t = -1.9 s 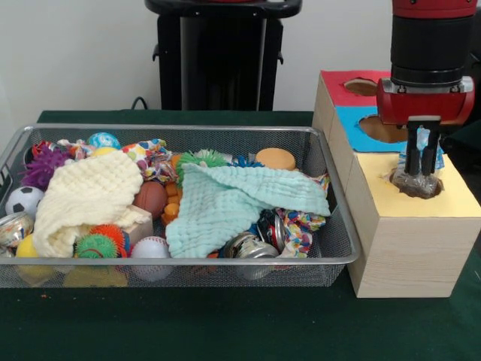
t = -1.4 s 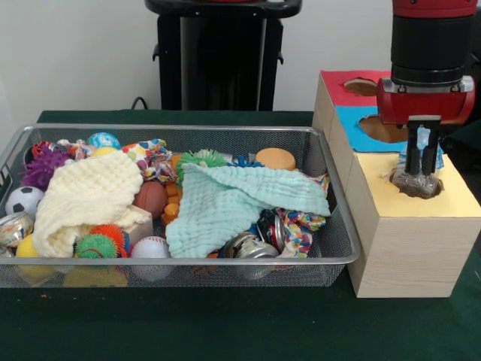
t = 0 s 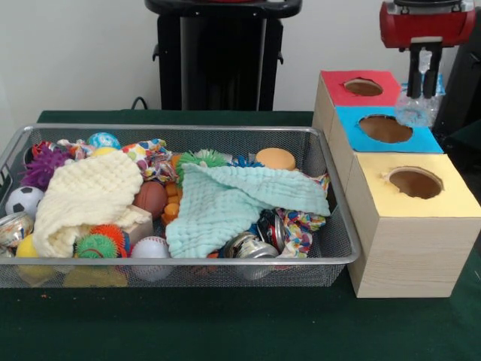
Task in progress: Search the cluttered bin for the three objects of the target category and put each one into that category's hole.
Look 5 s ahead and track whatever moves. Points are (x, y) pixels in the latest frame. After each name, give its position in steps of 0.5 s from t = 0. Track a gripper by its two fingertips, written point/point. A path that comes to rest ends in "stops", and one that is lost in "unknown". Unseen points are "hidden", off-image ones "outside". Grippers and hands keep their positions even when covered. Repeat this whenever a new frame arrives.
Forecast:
crushed clear plastic bottle: (419, 96) (394, 89) (387, 83) (385, 101) (390, 119) (392, 123) hidden hidden hidden hidden hidden
gripper: (415, 97)/(415, 97) (390, 90)/(390, 90) (383, 87)/(383, 87) (380, 105)/(380, 105) (386, 128)/(386, 128) (389, 131)/(383, 131) (399, 139)/(371, 138) (398, 137)/(370, 137) (374, 130)/(345, 129) (337, 129)/(305, 127) (296, 135)/(265, 132)

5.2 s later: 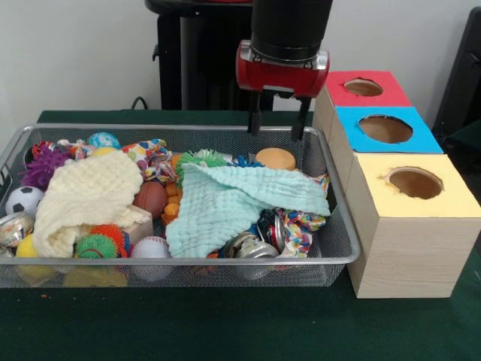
cream cloth: (87, 197) (87, 197) (87, 197) (87, 197) (87, 198) (87, 199) (88, 200) (137, 203) (205, 205) (247, 205) (230, 204)
light blue cloth: (236, 203) (236, 203) (236, 203) (236, 203) (236, 203) (236, 203) (236, 203) (239, 205) (271, 205) (293, 211) (280, 198)
multicoloured rope toy: (150, 159) (150, 159) (150, 159) (150, 159) (150, 159) (150, 159) (150, 159) hidden (156, 151) stops
gripper: (287, 138)/(256, 134) (234, 161)/(204, 156) (185, 167)/(155, 162) (145, 169)/(115, 164) (128, 199)/(99, 194) (111, 219)/(111, 219) (112, 223)/(112, 223) (177, 212)/(177, 212) (275, 198)/(275, 198) (331, 190)/(303, 195) (281, 167)/(254, 168)

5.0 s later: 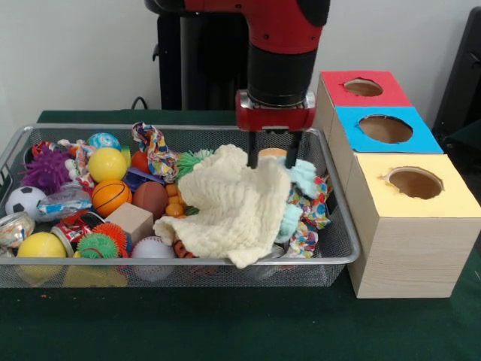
gripper: (278, 166)/(251, 166) (234, 146)/(204, 142) (216, 146)/(187, 139) (193, 178)/(166, 172) (146, 185)/(118, 177) (100, 169)/(71, 159) (77, 174)/(48, 163) (70, 177)/(40, 166) (76, 181)/(46, 170) (96, 190)/(65, 180) (107, 199)/(77, 190)

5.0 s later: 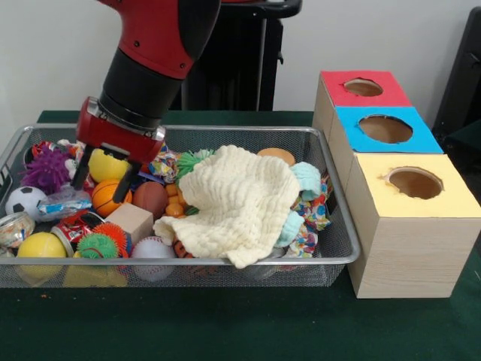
gripper: (107, 199)/(77, 190) (106, 220)/(77, 212) (100, 220)/(71, 212) (89, 210)/(59, 200) (94, 206)/(63, 196) (91, 204)/(62, 195) (78, 200)/(50, 190) (78, 202)/(51, 193) (78, 198)/(52, 189) (80, 196)/(53, 187) (86, 186)/(59, 176)

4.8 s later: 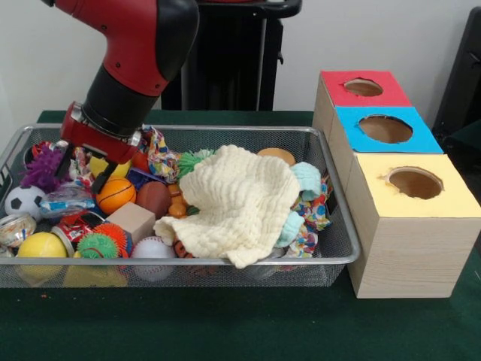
multicoloured rope toy: (156, 151) (156, 151) (156, 154) (156, 155) (157, 157) (159, 160) (160, 161) (159, 161) (158, 158) stops
gripper: (84, 189)/(57, 179) (90, 182)/(64, 172) (95, 184)/(68, 174) (96, 185)/(69, 175) (97, 189)/(70, 179) (104, 202)/(76, 192) (111, 209)/(84, 200) (108, 208)/(81, 199) (96, 205)/(69, 196) (82, 213)/(55, 204) (74, 218)/(51, 210)

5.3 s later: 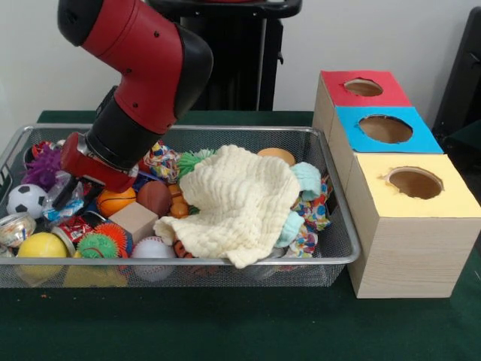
crushed clear plastic bottle: (64, 199) (63, 196) (77, 167) (106, 147) (162, 156) (225, 139) (277, 108) (314, 95) (346, 93) (397, 98) (404, 112)
gripper: (64, 212)/(58, 211) (60, 209)/(55, 207) (72, 176)/(66, 173) (99, 152)/(93, 150) (156, 164)/(150, 162) (218, 151)/(212, 150) (275, 110)/(269, 110) (306, 101)/(300, 102) (346, 97)/(340, 98) (390, 103)/(383, 104) (400, 118)/(393, 118)

